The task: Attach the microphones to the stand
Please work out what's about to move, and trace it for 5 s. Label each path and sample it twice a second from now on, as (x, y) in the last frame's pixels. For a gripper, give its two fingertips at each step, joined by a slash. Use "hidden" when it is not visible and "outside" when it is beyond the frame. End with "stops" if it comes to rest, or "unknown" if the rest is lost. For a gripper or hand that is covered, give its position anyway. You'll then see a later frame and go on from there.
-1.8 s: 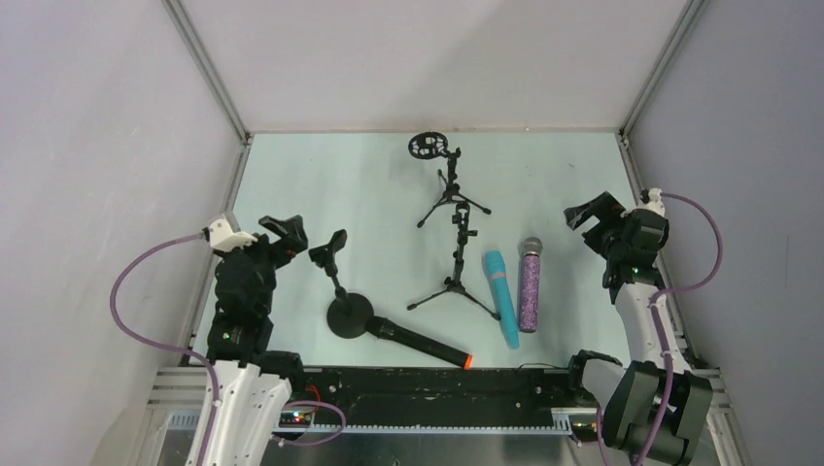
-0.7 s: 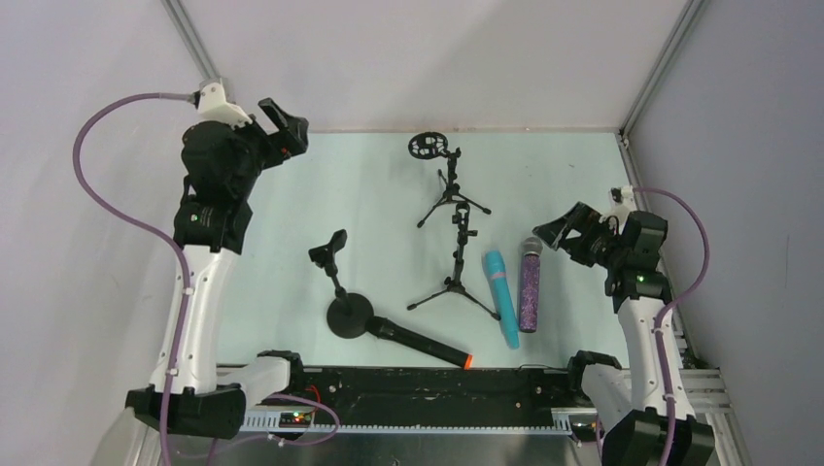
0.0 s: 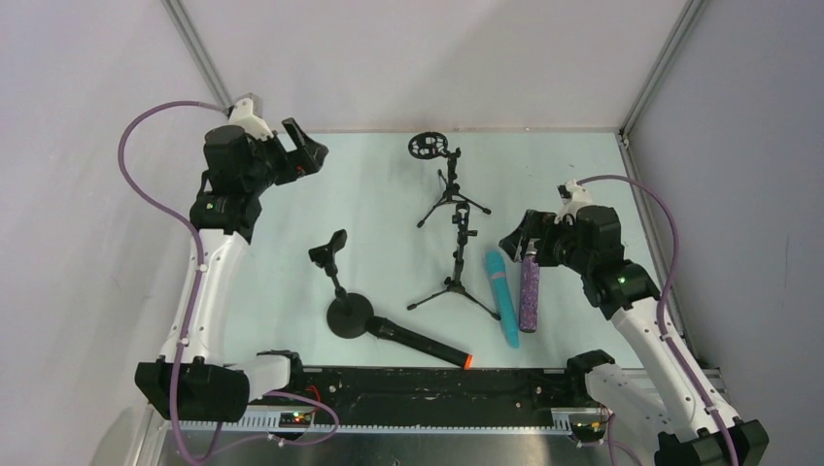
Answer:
black round-base microphone stand: (342, 291) (342, 291) (342, 291) (342, 291) (344, 286) (345, 272) (361, 252) (389, 236) (400, 240) stops
robot's left gripper: (291, 158)/(325, 148) (317, 184)/(347, 183) (319, 220)/(353, 233) (327, 239)/(358, 253) (335, 246)/(346, 252) (335, 235)/(349, 241) (354, 200)/(367, 208) (395, 183)/(405, 194) (414, 193)/(422, 204) (411, 195)/(421, 216) (401, 181)/(420, 216)
robot's right gripper: (502, 242)/(534, 243) (505, 253)/(538, 254) (499, 255)/(530, 257) (496, 255)/(527, 257) (495, 256)/(526, 258) (495, 255)/(526, 258) (496, 255)/(527, 257) (498, 259)/(529, 261) (499, 263)/(529, 265) stops

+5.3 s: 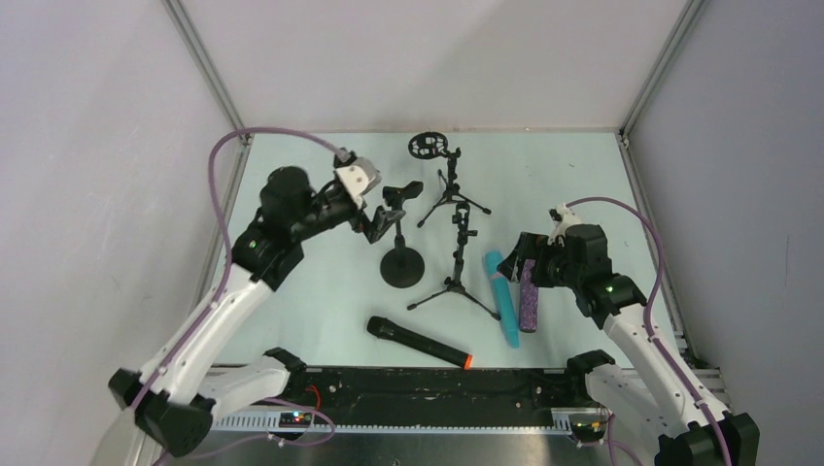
robot's left gripper: (381, 173)/(405, 210) (302, 157)/(349, 175) (301, 163)/(346, 172) (303, 171)/(338, 165) (307, 148)/(334, 131) (311, 156)/(324, 135) (309, 149)/(323, 131) (309, 149)/(324, 131) (320, 144)/(340, 134) (335, 150)/(356, 142) (338, 155)/(359, 146)
robot's right gripper: (499, 267)/(530, 269) (501, 265)/(533, 268) (502, 265)/(534, 269) (502, 267)/(535, 271) (505, 269)/(539, 273) (512, 257)/(544, 267) (506, 259)/(538, 267) (506, 262)/(538, 267) (496, 269)/(528, 271) (492, 275)/(524, 276) (485, 288)/(518, 291)

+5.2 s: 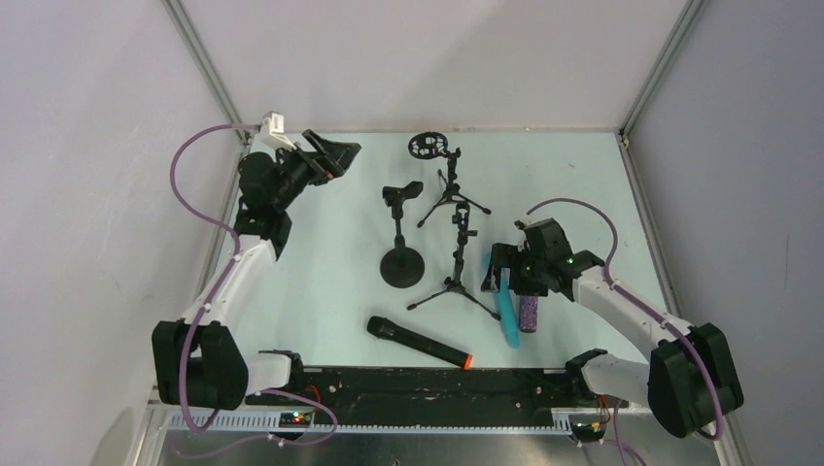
blue microphone: (502, 299) (502, 299) (504, 289) (505, 279) stops
robot's left gripper: (336, 153)/(358, 145) (318, 148)/(343, 139) (309, 145)/(336, 137) (304, 145)/(331, 137) (303, 145)/(331, 137) (303, 145)/(331, 137) (298, 145)/(326, 135) stops
robot's right gripper: (482, 288)/(515, 291) (477, 270)/(510, 272) (484, 281)/(511, 279) (493, 269)/(507, 269) (489, 255)/(519, 254) (489, 218)/(525, 219) (497, 175)/(532, 172) (449, 222)/(470, 193) (402, 307)/(415, 267) (402, 344)/(413, 305) (398, 360)/(408, 322)

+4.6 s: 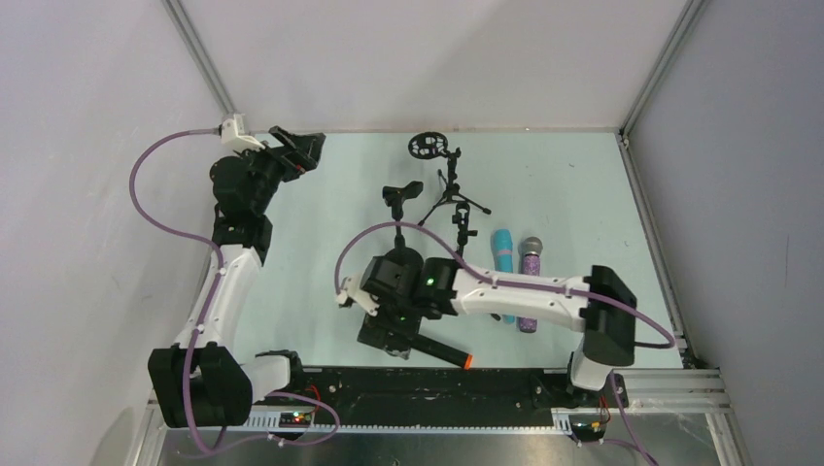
black microphone with orange end: (417, 341) (417, 341) (412, 333) (408, 325) (407, 300) (447, 238) (488, 210) stops
robot's left gripper: (295, 145)/(321, 134) (294, 145)/(320, 134) (294, 146)/(319, 135) (293, 146)/(319, 135) (293, 146)/(319, 135) (298, 145)/(323, 135) (337, 139)/(362, 143) (388, 163)/(404, 195) (398, 178)/(411, 213) (399, 176)/(414, 208) (402, 186)/(412, 207)
robot's right gripper: (393, 352)/(403, 313) (404, 360)/(413, 323) (409, 352)/(413, 339) (407, 351)/(412, 337) (388, 304)/(395, 289) (427, 242)/(437, 227) (470, 210)/(481, 199) stops

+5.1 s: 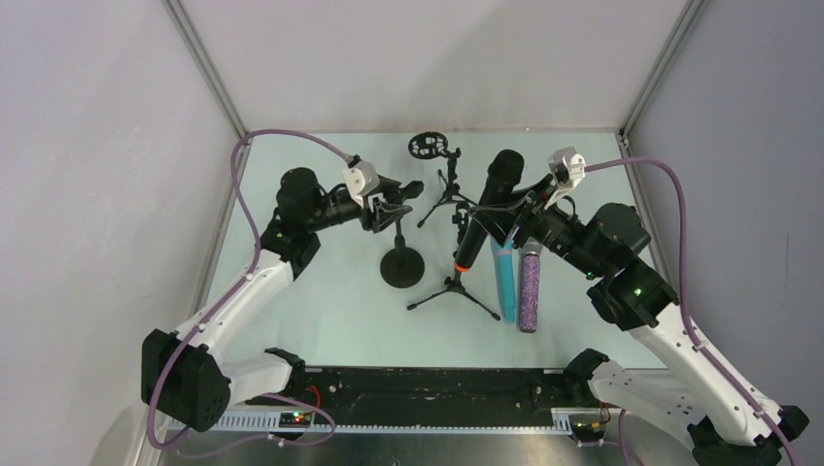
black round-base microphone stand: (402, 242) (401, 242) (395, 241) (384, 248) (387, 267) stops
black microphone with orange end: (488, 207) (489, 208) (485, 210) (483, 213) (482, 214) (481, 214) (479, 212) (475, 206) (468, 194) (455, 188) (439, 187)
robot's left gripper: (402, 186)/(412, 207) (402, 187)/(411, 207) (394, 189)/(403, 210) (387, 195)/(394, 217) (385, 218)/(391, 240) (384, 225)/(390, 247) (379, 210)/(392, 251) (358, 187)/(380, 232) (350, 192)/(376, 232) (363, 203)/(385, 241) (375, 208)/(392, 246)
robot's right gripper: (472, 206)/(483, 197) (472, 207)/(483, 197) (469, 209)/(479, 199) (467, 211)/(477, 201) (466, 212)/(476, 202) (465, 213)/(475, 203) (464, 212)/(473, 201) (458, 205)/(467, 193) (453, 193)/(461, 182) (440, 185)/(449, 175) (421, 191)/(431, 180)

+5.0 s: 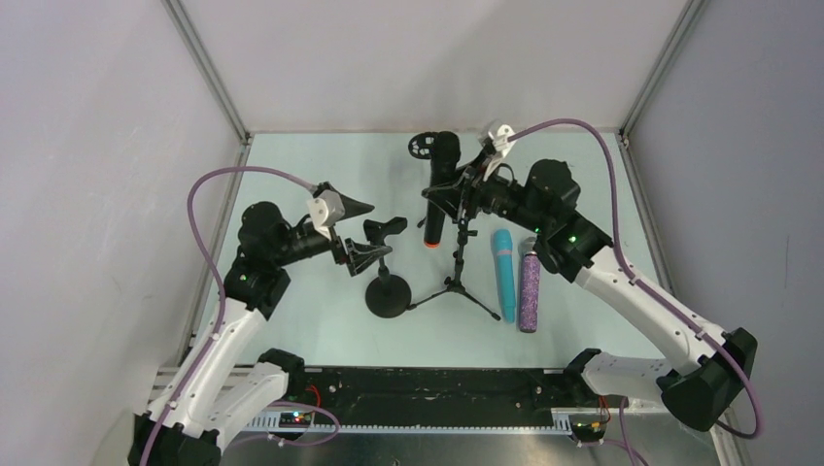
black microphone with orange end: (440, 187) (426, 190) (421, 188) (409, 196) (400, 200) stops
robot's left gripper: (375, 209)/(392, 246) (379, 214)/(394, 252) (378, 224)/(382, 233) (378, 229)/(380, 234) (378, 227)/(381, 233) (377, 224)/(381, 233) (373, 210)/(391, 250) (371, 208)/(390, 248) (370, 204)/(390, 245) (369, 204)/(389, 245) (370, 198)/(386, 230)
robot's right gripper: (424, 189)/(434, 178) (412, 194)/(422, 181) (406, 194)/(416, 181) (395, 200)/(404, 186) (384, 206)/(394, 191) (383, 204)/(393, 189) (382, 203)/(392, 188) (378, 204)/(393, 185) (372, 211)/(398, 177) (381, 215)/(407, 179) (405, 236)/(431, 201)

